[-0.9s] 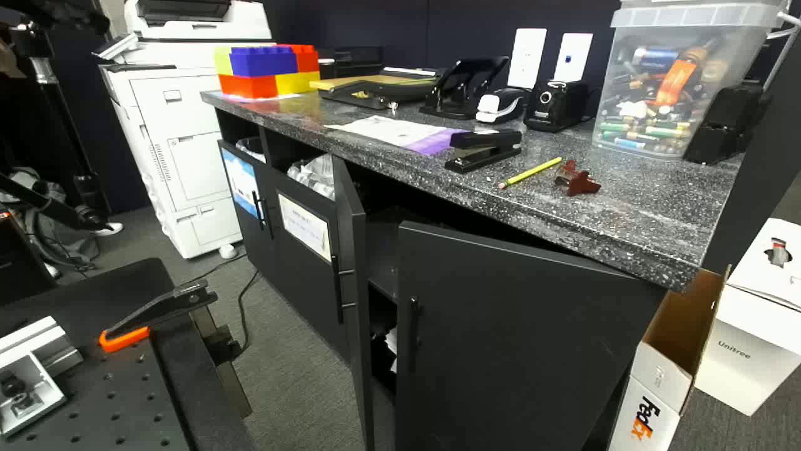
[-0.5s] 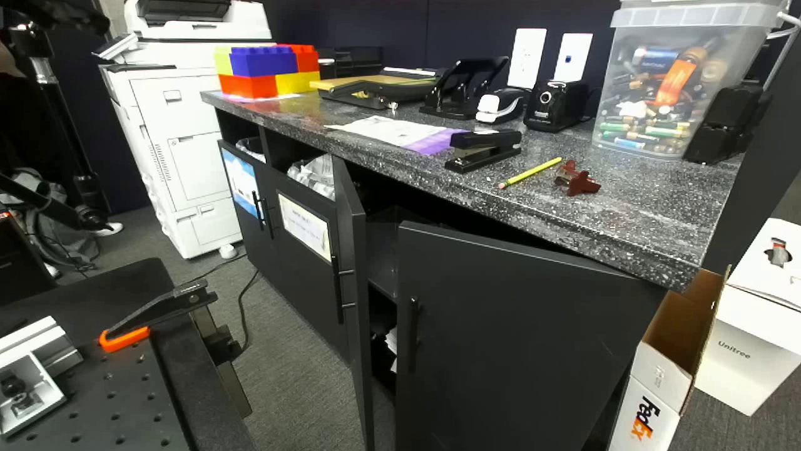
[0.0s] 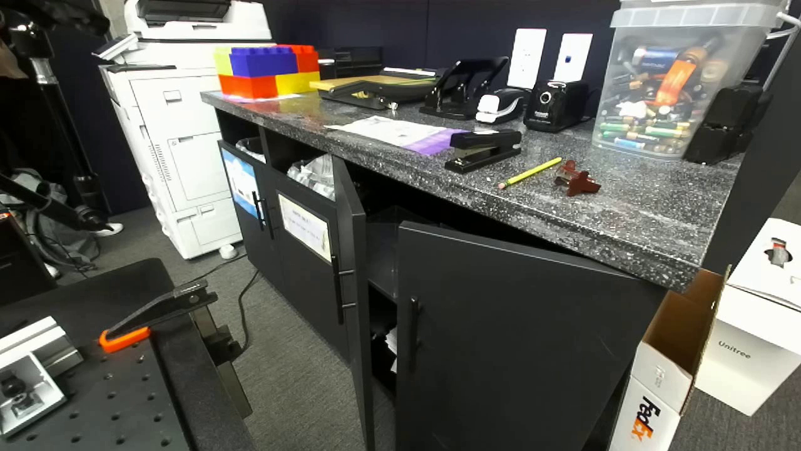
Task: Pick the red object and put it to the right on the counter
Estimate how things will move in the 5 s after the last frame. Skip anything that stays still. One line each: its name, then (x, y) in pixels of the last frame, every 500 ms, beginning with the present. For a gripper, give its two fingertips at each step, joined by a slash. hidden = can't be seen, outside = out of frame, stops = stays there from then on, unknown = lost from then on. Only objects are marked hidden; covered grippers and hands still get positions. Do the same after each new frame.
dark red staple remover: (577, 179) (577, 179) (577, 179) (577, 179) (577, 179) (578, 179) (585, 180) (595, 176) (621, 157) (638, 182) (657, 221)
gripper: outside outside outside (657, 93)/(562, 76) (614, 163)/(556, 140) (608, 182)/(561, 159) (594, 186)/(574, 174) (611, 181)/(599, 175) (640, 158)/(622, 152) (653, 178)/(630, 171) (679, 227)/(654, 218)

